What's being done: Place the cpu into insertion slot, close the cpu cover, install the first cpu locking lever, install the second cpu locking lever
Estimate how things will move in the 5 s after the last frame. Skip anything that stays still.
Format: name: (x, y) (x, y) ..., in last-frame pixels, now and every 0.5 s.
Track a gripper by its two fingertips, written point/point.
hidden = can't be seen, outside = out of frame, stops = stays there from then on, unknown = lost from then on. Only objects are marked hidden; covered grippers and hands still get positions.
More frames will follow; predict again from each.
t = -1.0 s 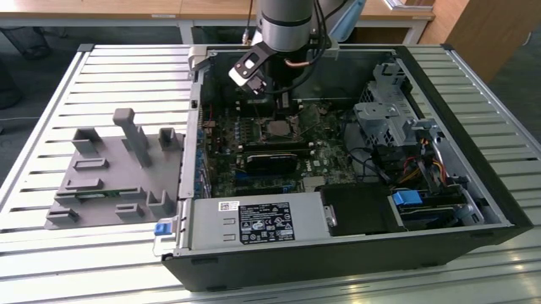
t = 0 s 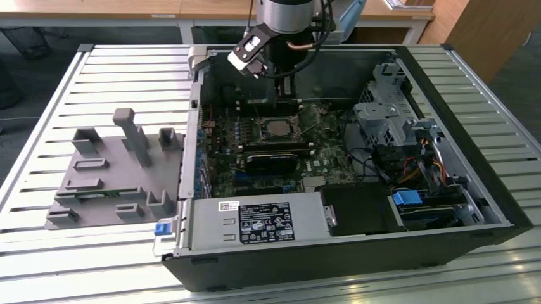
gripper: (281, 111)/(280, 111) (281, 114)/(281, 113) (283, 114)/(283, 113) (286, 112)/(286, 111) (289, 112)/(289, 111) (293, 112)/(293, 111) (296, 112)/(295, 111) (299, 112)/(299, 111) (304, 111)/(304, 111) (307, 112)/(306, 111) (309, 113)/(309, 112)

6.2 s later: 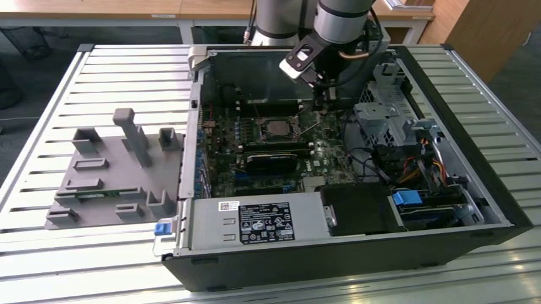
gripper: (315, 113)/(315, 112) (318, 112)/(318, 112) (320, 112)/(320, 111) (323, 112)/(323, 111) (325, 112)/(325, 111) (326, 113)/(325, 112) stops

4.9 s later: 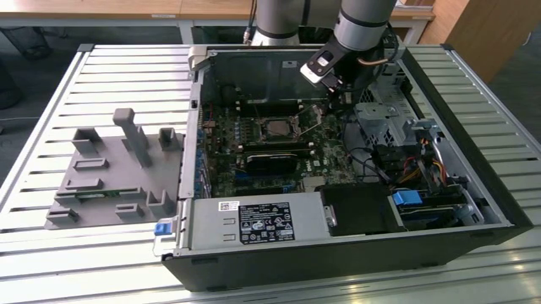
metal CPU socket cover: (309, 119) (309, 119) (308, 119) (306, 118) (303, 117) (299, 117) (296, 117) (291, 119) (284, 124) (278, 127) (278, 127)
gripper: (328, 115)/(328, 115) (327, 117)/(327, 116) (322, 117)/(322, 116) (317, 117)/(317, 116) (313, 117)/(313, 116) (308, 117)/(308, 116) (303, 117)/(303, 117) (300, 117)/(300, 117) (297, 117)/(297, 117) (293, 118)/(293, 117) (290, 118)/(290, 117)

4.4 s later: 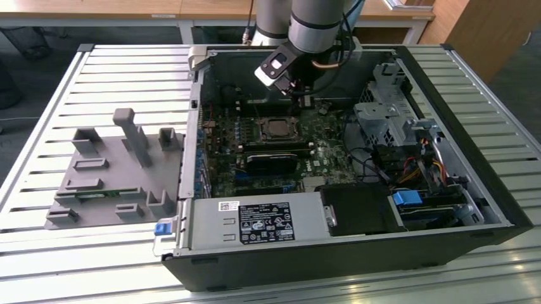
gripper: (294, 118)/(294, 117) (291, 118)/(291, 117) (289, 118)/(289, 118) (285, 118)/(285, 118) (283, 118)/(283, 118) (281, 119)/(281, 118) (279, 119)/(279, 118) (279, 118)/(279, 117) (279, 115)/(279, 114) (280, 112)/(280, 111) (280, 108)/(280, 108)

